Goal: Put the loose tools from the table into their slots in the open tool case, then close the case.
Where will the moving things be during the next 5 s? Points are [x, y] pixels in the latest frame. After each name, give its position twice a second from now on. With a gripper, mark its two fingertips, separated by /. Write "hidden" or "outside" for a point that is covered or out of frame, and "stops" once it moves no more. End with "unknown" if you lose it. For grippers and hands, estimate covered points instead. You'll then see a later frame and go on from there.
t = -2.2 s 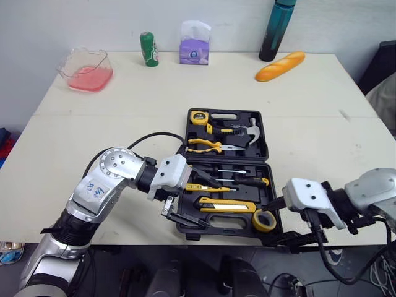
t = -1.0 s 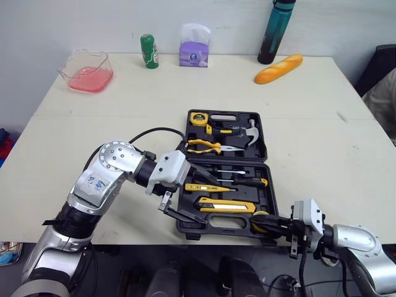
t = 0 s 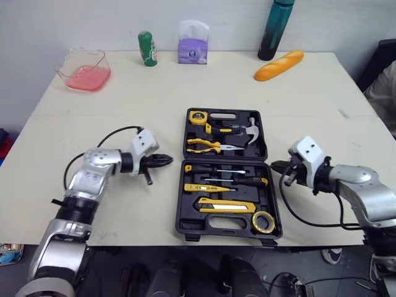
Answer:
black plastic tool case: [226, 177] [226, 178] [227, 180] [228, 180] [228, 180] [229, 179] [233, 168] [229, 144] [218, 159] [216, 179] [219, 182]
yellow tape roll: [264, 222] [262, 223] [264, 225] [264, 226] [264, 226] [266, 225] [273, 213] [260, 202] [247, 201] hidden hidden
left gripper: [173, 160]/[173, 158] [183, 163]/[184, 160] [178, 164]/[175, 157] [177, 158]/[169, 149] [192, 148]/[191, 144] [191, 147]/[190, 144] [192, 144]/[191, 140] [187, 128]/[186, 125] [169, 152]/[165, 137] [132, 187]/[126, 166] [125, 190]/[120, 174]
right gripper: [270, 164]/[270, 166] [264, 161]/[264, 165] [274, 160]/[270, 167] [277, 153]/[270, 162] [249, 144]/[250, 147] [259, 145]/[259, 148] [259, 138]/[260, 142] [263, 125]/[262, 129] [268, 139]/[263, 158] [289, 192]/[284, 221] [293, 215]/[290, 239]

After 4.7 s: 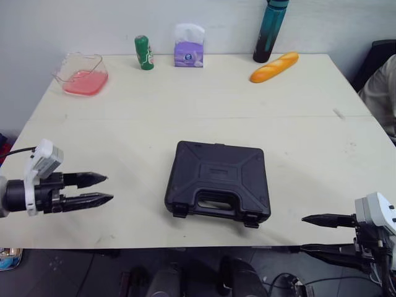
black plastic tool case: [218, 182] [219, 182] [221, 181] [223, 181] [228, 185] [228, 188] [228, 188] [224, 189] [225, 188] [227, 188] [228, 188]
left gripper: [114, 197]/[108, 178] [133, 186]/[129, 172] [153, 174]/[150, 166] [172, 163]/[171, 160] [198, 151]/[197, 147] [244, 154]/[244, 151] [262, 166]/[263, 163] [263, 169]/[264, 166] [249, 188]/[250, 185] [231, 210]/[232, 208] [232, 217]/[233, 214]
right gripper: [301, 219]/[298, 248] [287, 213]/[285, 234] [274, 207]/[272, 219] [260, 201]/[259, 205] [279, 188]/[279, 191] [285, 177]/[285, 180] [278, 176]/[278, 179] [272, 172]/[272, 174] [269, 192]/[269, 194] [267, 218]/[267, 221] [262, 228]/[263, 231]

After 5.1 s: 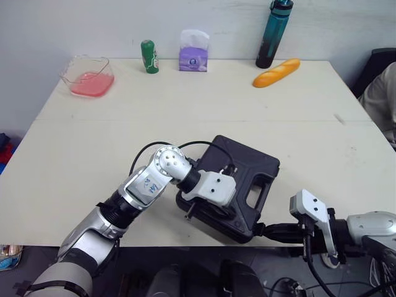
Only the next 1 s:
left gripper: [233, 218]/[235, 215] [241, 220]/[244, 217] [239, 220]/[242, 217]
right gripper: [261, 229]/[262, 233] [253, 229]/[254, 233] [256, 226]/[256, 230]

